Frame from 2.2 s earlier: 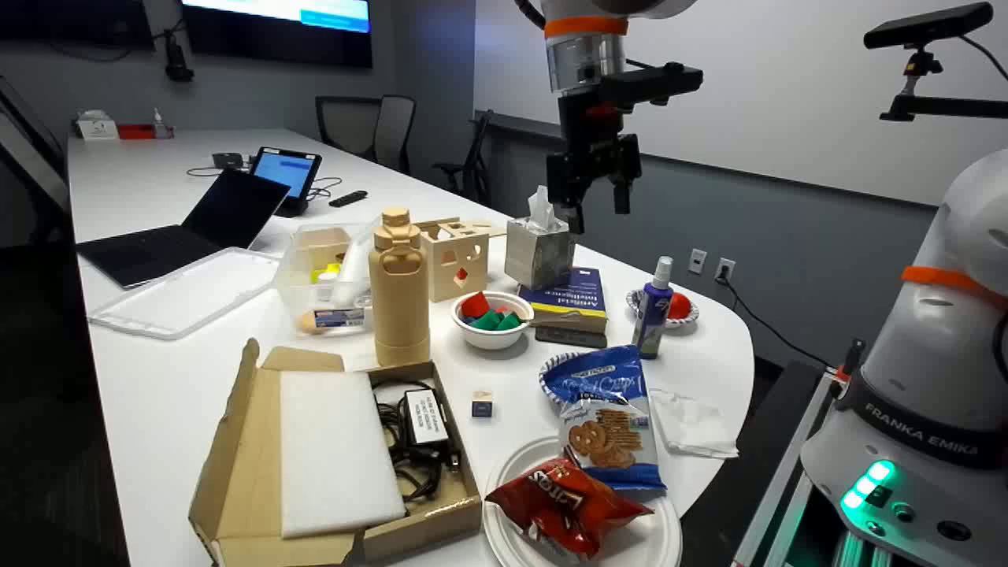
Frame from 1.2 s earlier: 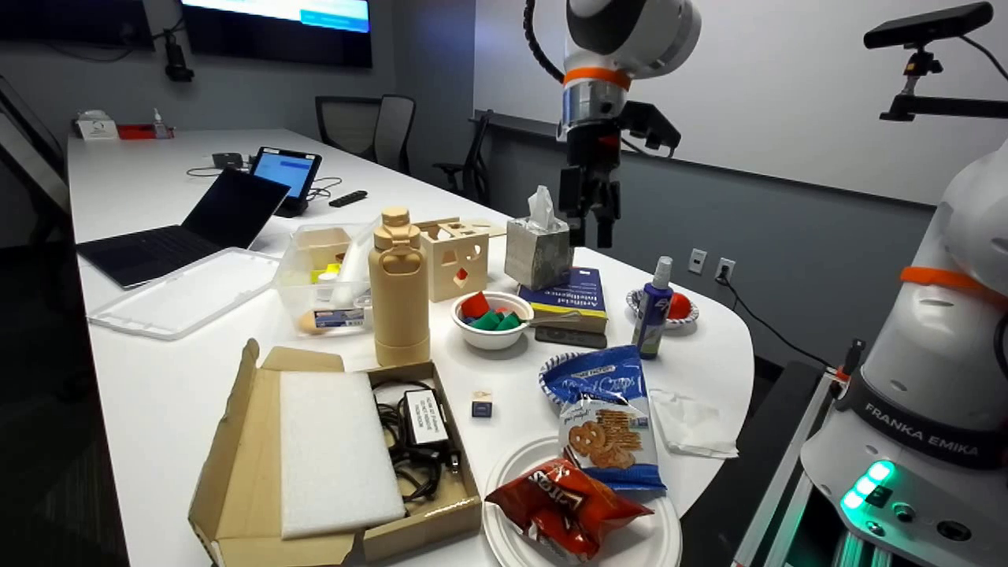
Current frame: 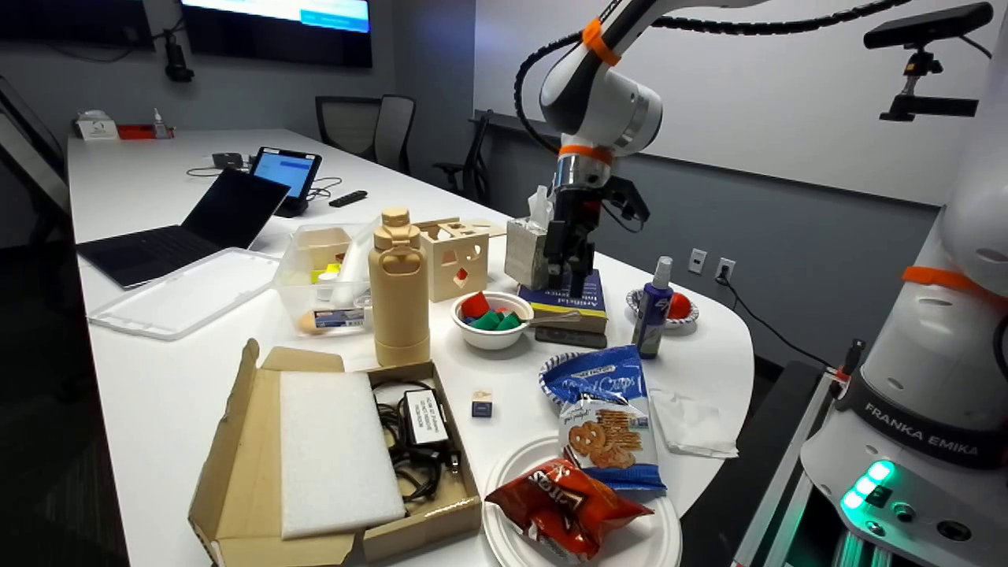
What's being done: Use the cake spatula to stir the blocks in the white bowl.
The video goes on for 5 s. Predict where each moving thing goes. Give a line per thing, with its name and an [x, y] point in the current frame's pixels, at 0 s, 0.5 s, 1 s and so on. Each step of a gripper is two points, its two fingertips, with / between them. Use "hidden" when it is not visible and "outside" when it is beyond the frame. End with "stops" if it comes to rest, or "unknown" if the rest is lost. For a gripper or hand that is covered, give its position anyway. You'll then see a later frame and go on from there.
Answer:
white bowl: [491, 320] [491, 320] [491, 320] [491, 320] [491, 320] [491, 320] [489, 323] [487, 326] [488, 332] [489, 337] [490, 342]
green block: [487, 321] [487, 321] [487, 321] [487, 321] [487, 321] [487, 321] [482, 324] [477, 328] [479, 335] [481, 341] [481, 346]
gripper: [576, 299]/[557, 292] [570, 303]/[551, 302] [574, 306]/[556, 308] [578, 316]/[561, 320] [579, 319]/[562, 324] [578, 321]/[563, 325] [574, 328]/[567, 330] [572, 329]/[571, 329] [574, 326]/[573, 326] [583, 313]/[582, 313] [586, 312]/[586, 313]

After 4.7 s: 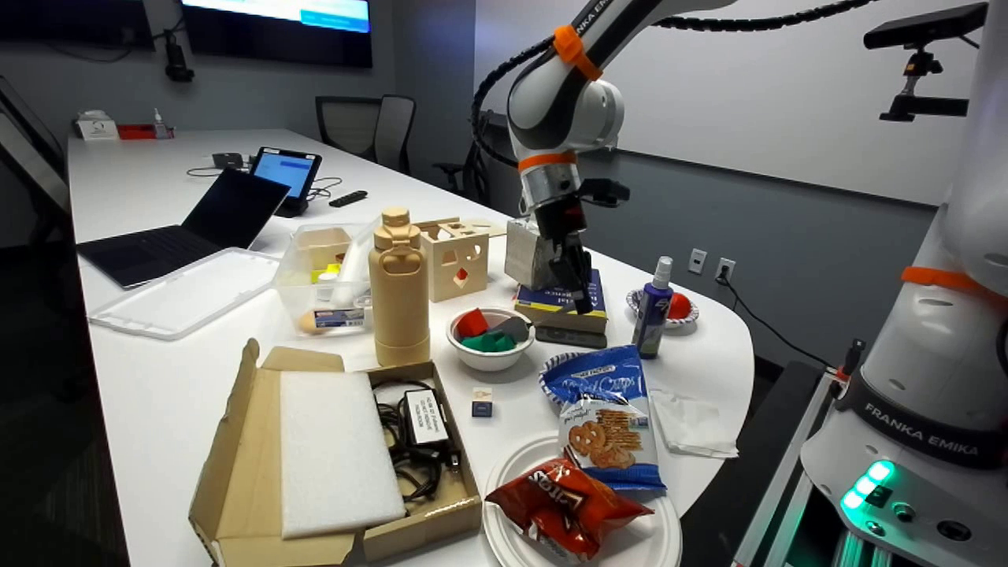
white bowl: [490, 339] [490, 343] [491, 331] [501, 329] [497, 345] [486, 345] [493, 336] [511, 329] [518, 339] [496, 335] [505, 327]
red block: [471, 324] [471, 327] [472, 317] [482, 316] [477, 331] [468, 329] [475, 320] [492, 315] [495, 325] [474, 321] [486, 314]
green block: [482, 343] [481, 348] [483, 335] [495, 332] [489, 349] [476, 349] [484, 339] [503, 332] [509, 342] [486, 338] [498, 330]

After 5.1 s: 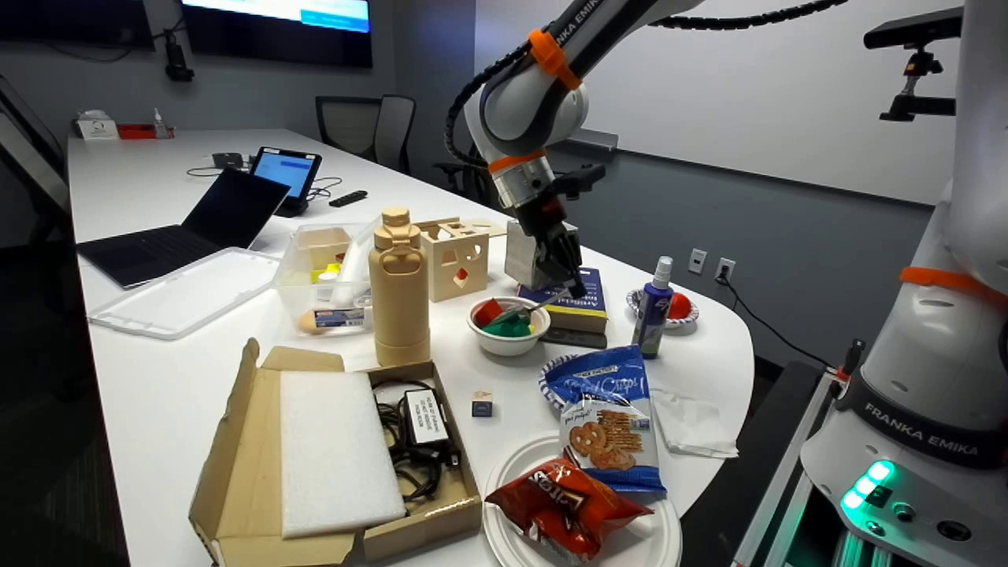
white bowl: [507, 326] [504, 336] [497, 338] [505, 338] [518, 347] [529, 356] [496, 353] [492, 348] [500, 343] stops
red block: [488, 313] [482, 325] [480, 322] [513, 328] [526, 341] [537, 353] [506, 357] [503, 352] [509, 345] stops
green block: [501, 329] [495, 341] [486, 344] [486, 338] [500, 350] [511, 360] [472, 353] [467, 345] [474, 336] stops
gripper: [582, 295]/[582, 296] [588, 299]/[587, 300] [572, 294]/[571, 294] [583, 283]/[582, 284] [607, 276]/[607, 277] [601, 286]/[600, 287] [577, 297]/[576, 298] [564, 291]/[563, 292] [577, 280]/[577, 281] [579, 284]/[578, 285] [571, 295]/[570, 295]

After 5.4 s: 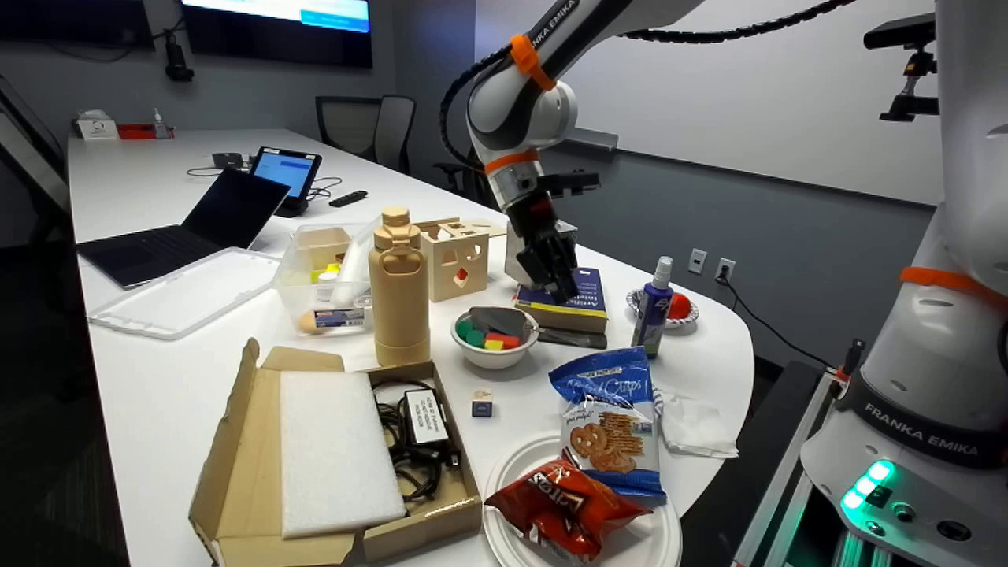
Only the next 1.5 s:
gripper: [575, 296]/[565, 303] [579, 289]/[555, 303] [566, 267]/[540, 275] [560, 225]/[534, 225]

